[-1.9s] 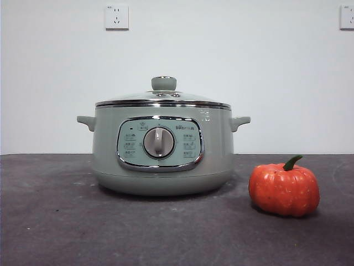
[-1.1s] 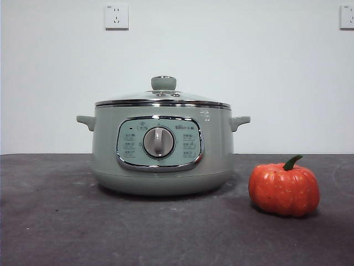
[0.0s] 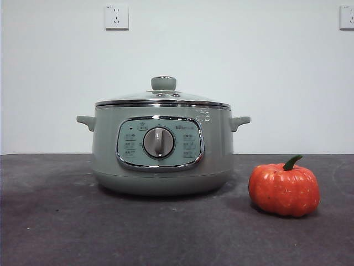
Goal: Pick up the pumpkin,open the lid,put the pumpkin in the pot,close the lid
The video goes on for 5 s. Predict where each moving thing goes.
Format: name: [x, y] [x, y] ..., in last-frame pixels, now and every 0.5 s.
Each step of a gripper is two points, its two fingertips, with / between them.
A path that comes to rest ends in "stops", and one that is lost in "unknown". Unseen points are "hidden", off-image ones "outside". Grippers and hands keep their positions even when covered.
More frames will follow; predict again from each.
orange pumpkin: [284, 188] [284, 188] [284, 188] [284, 188] [284, 188] [284, 188] [287, 188] [295, 88] [326, 2] stops
left gripper: outside outside outside outside outside outside outside outside [85, 8]/[113, 0] [138, 66]/[168, 55] [151, 88]/[181, 79]
right gripper: outside outside outside [266, 95]/[315, 116] [257, 133]/[306, 145] [252, 179]/[301, 179] [258, 190]/[304, 187] [269, 83]/[314, 88] outside outside outside

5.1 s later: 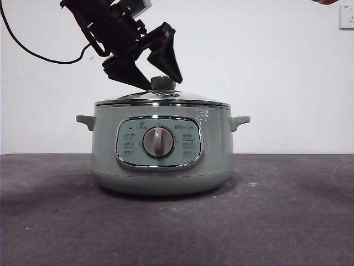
orange pumpkin: [325, 2] [324, 1] [303, 6] [232, 24] hidden hidden hidden hidden hidden hidden hidden
glass pot lid with knob: [163, 95] [163, 94] [158, 78] hidden hidden hidden [98, 2] [129, 29] [155, 71] [160, 87] [162, 92]
left gripper: [152, 90]/[181, 82] [155, 89]/[175, 85] [150, 67]/[170, 62] outside outside outside outside [124, 16]/[145, 6] [147, 58]/[168, 53] [153, 76]/[173, 71] [155, 83]/[175, 78]
right gripper: outside outside outside [201, 30]/[238, 48] [158, 117]/[192, 121] [151, 140]/[187, 141] outside outside outside outside outside

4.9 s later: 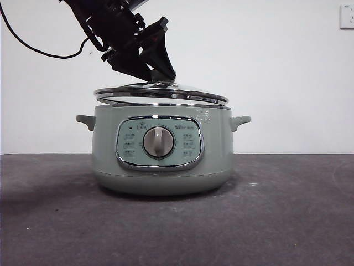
left gripper: [154, 82]/[174, 77] [157, 89]/[177, 84] [154, 88]/[175, 84] [138, 60]/[169, 48] outside outside outside outside outside outside outside

